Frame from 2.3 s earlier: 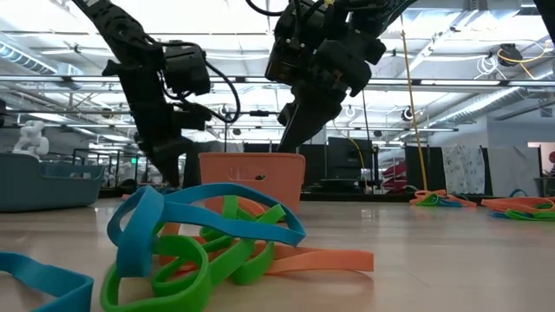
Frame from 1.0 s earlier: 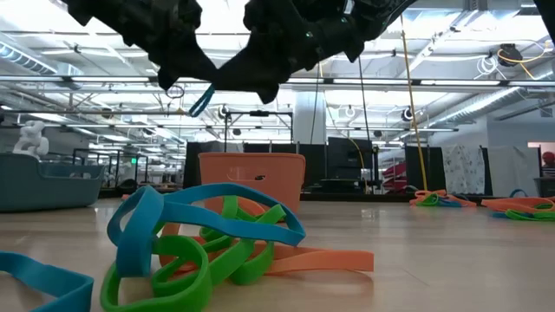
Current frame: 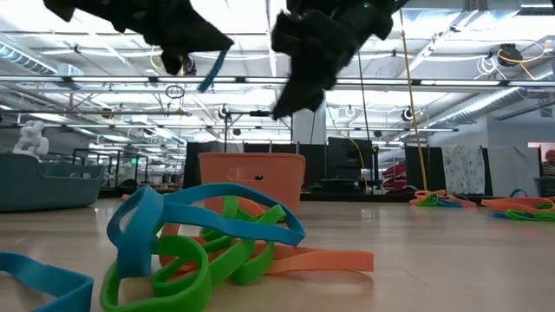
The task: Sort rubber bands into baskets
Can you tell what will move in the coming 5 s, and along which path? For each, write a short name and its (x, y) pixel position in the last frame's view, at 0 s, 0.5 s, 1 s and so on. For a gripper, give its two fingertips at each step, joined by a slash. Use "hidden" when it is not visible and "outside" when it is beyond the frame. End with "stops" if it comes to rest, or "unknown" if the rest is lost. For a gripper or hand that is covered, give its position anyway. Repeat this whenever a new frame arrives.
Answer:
blue rubber band: (212, 71) (235, 127) (247, 166) (245, 175) hidden hidden hidden hidden hidden hidden hidden
blue rubber band: (205, 224) (205, 224) (205, 224) (205, 224) (205, 224) (205, 225) (206, 225) (206, 225) (215, 185) (226, 134) (242, 119)
green rubber band: (156, 276) (156, 276) (156, 276) (156, 276) (156, 276) (156, 276) (157, 276) (158, 275) (148, 274) (136, 273) (128, 272)
robot's left gripper: (231, 48)/(231, 48) (260, 103)/(260, 103) (261, 144)/(262, 143) (259, 131)/(262, 126) (217, 45)/(201, 24) (152, 76)/(105, 47) (151, 208)/(96, 202) (137, 235)/(102, 237) (135, 129)/(134, 129) outside (243, 115)/(243, 115)
robot's right gripper: (277, 111)/(277, 117) (340, 127)/(335, 131) (328, 97)/(324, 101) (326, 98)/(322, 102) (333, 93)/(328, 97) (329, 76)/(323, 82) (344, 49)/(335, 60) (362, 28)/(349, 41) (359, 24)/(346, 38) (360, 25)/(347, 39) (351, 46)/(340, 54)

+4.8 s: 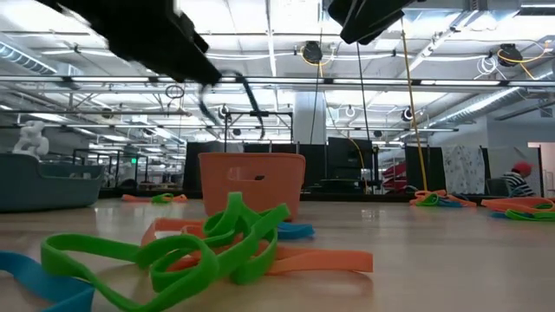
blue rubber band: (232, 104) (258, 142) (263, 139) hidden hidden hidden hidden hidden hidden hidden hidden
blue rubber band: (517, 198) (517, 198) (517, 198) (517, 198) (517, 198) (517, 198) (517, 199) (515, 201) (499, 195) (493, 182) (484, 190)
orange rubber band: (512, 205) (512, 205) (512, 205) (512, 205) (512, 205) (512, 205) (512, 205) (511, 204) (505, 199) (494, 184) (492, 185)
robot's left gripper: (224, 87)/(224, 87) (248, 130)/(248, 130) (258, 119)/(257, 117) (260, 117)/(259, 110) (255, 109)/(251, 99) (260, 104)/(256, 96) (259, 105)/(255, 97) (259, 106)/(256, 98) (259, 106)/(256, 99) (256, 111)/(252, 104) (256, 111)/(252, 104)
robot's right gripper: (361, 26)/(347, 39) (366, 90)/(361, 90) (482, 136)/(477, 134) (532, 165)/(533, 164) (531, 173)/(529, 171) (528, 183)/(525, 180) (530, 198)/(529, 195) (529, 210)/(529, 208) (500, 190)/(500, 190) (498, 169)/(498, 169) (504, 169)/(504, 168)

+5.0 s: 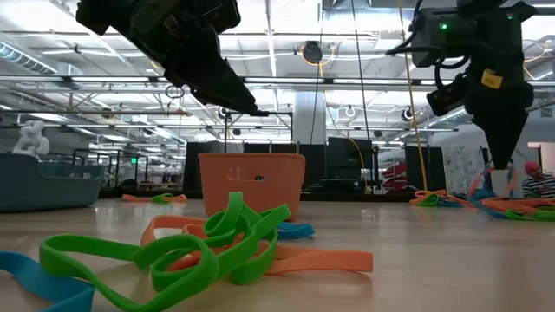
blue rubber band: (484, 190) (469, 202) (468, 202) (468, 202) (458, 198) (451, 159) (434, 115) (395, 91) (340, 105) (281, 129) (260, 163)
orange rubber band: (492, 185) (479, 205) (479, 205) (479, 205) (469, 203) (447, 206) (432, 211) stops
robot's left gripper: (256, 111)/(252, 104) (256, 111)/(252, 104) (256, 110)/(253, 103) (256, 110)/(253, 103) (256, 111)/(252, 104) (251, 117)/(248, 110) (249, 121)/(246, 114) (275, 83)/(274, 72) (271, 70)/(270, 56) (260, 108)/(261, 98) (244, 140)/(245, 132)
robot's right gripper: (504, 169)/(504, 168) (477, 171)/(479, 170) (464, 188)/(467, 187) (460, 199)/(463, 198) (446, 196)/(446, 196) (424, 148)/(424, 148) (440, 101)/(440, 101) (392, 78)/(392, 78) (307, 65)/(307, 65) (270, 107)/(270, 108) (265, 146)/(265, 146)

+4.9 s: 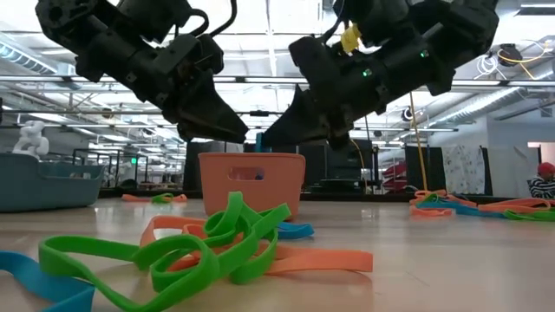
blue rubber band: (277, 231) (277, 231) (277, 231) (277, 231) (277, 231) (277, 231) (279, 227) (284, 209) (288, 166) (262, 102) hidden
robot's left gripper: (244, 140)/(245, 132) (244, 140)/(245, 132) (253, 114)/(251, 102) (254, 29)/(240, 6) (154, 56)/(104, 26) (246, 178)/(216, 184) (258, 227)/(231, 235) (243, 232)/(241, 233) (288, 159)/(287, 160) (273, 56)/(273, 56) (261, 127)/(261, 127)
robot's right gripper: (263, 141)/(263, 141) (267, 149)/(271, 153) (330, 117)/(331, 125) (423, 138)/(418, 144) (421, 126)/(416, 134) (415, 120)/(411, 129) (420, 125)/(415, 133) (419, 124)/(414, 132) (419, 124)/(414, 132) (416, 122)/(410, 130) (414, 120)/(408, 128)

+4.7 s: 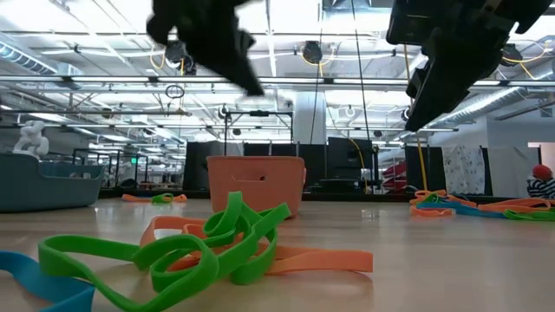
robot's left gripper: (260, 103)/(260, 103) (261, 131)/(259, 131) (262, 133)/(258, 133) (279, 120)/(279, 121) (278, 166)/(279, 165) (286, 179)/(287, 178) (278, 184)/(278, 184) (257, 195)/(254, 196) (259, 190)/(255, 193) (268, 191)/(263, 193) (265, 200)/(260, 204)
robot's right gripper: (415, 121)/(410, 129) (409, 115)/(403, 124) (390, 117)/(383, 120) (371, 136)/(369, 134) (365, 141)/(364, 138) (359, 140)/(359, 138) (359, 139)/(358, 138) (359, 139)/(358, 139) (361, 141)/(361, 141) (369, 151)/(369, 151) (368, 152)/(369, 152)

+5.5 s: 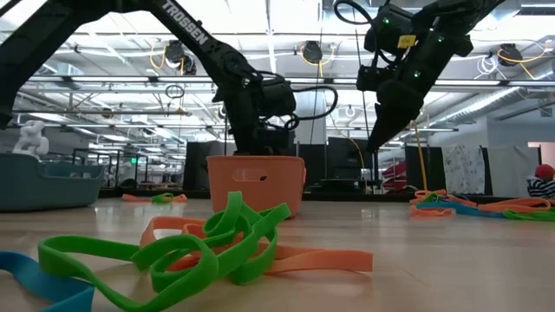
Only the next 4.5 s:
robot's left gripper: (266, 197)/(266, 197) (275, 150)/(275, 150) (272, 186)/(272, 186) (276, 194)/(274, 197) (266, 182)/(265, 182) (271, 110)/(271, 110) (264, 142)/(264, 142) (269, 144)/(262, 144) (269, 117)/(261, 117) (277, 88)/(272, 86)
robot's right gripper: (367, 151)/(368, 151) (366, 150)/(367, 151) (366, 149)/(367, 150) (368, 150)/(368, 151) (368, 150)/(369, 151) (370, 151)/(371, 152) (372, 150)/(373, 151) (389, 157)/(389, 159) (425, 152)/(423, 156) (536, 100)/(521, 117)

